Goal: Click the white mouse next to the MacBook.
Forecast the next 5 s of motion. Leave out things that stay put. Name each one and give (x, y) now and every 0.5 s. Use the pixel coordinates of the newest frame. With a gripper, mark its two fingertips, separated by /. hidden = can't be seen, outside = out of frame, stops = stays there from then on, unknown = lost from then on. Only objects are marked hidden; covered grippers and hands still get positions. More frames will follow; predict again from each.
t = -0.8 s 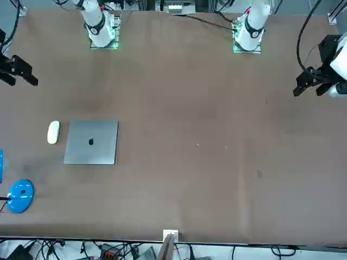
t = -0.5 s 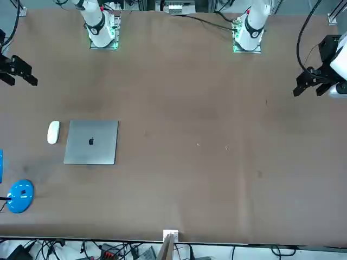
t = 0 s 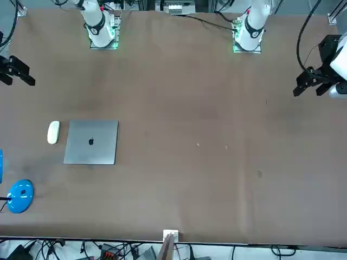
left gripper: (34, 84)/(11, 84) (31, 97)/(10, 95) (35, 109)/(18, 106) (40, 115)/(31, 113) (43, 116)/(38, 115) (49, 120)/(44, 119) (54, 122)/(50, 121) (56, 124)/(53, 123) (58, 125)/(55, 124) stops

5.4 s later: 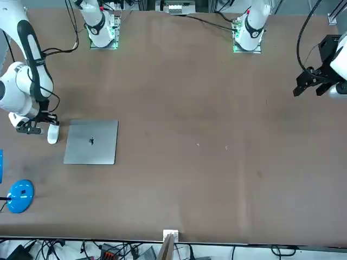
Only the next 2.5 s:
left gripper: (59, 125)/(56, 124) (51, 124)/(48, 123) (44, 121)/(38, 121) (34, 115)/(21, 113) (30, 104)/(9, 102) (31, 92)/(9, 90)

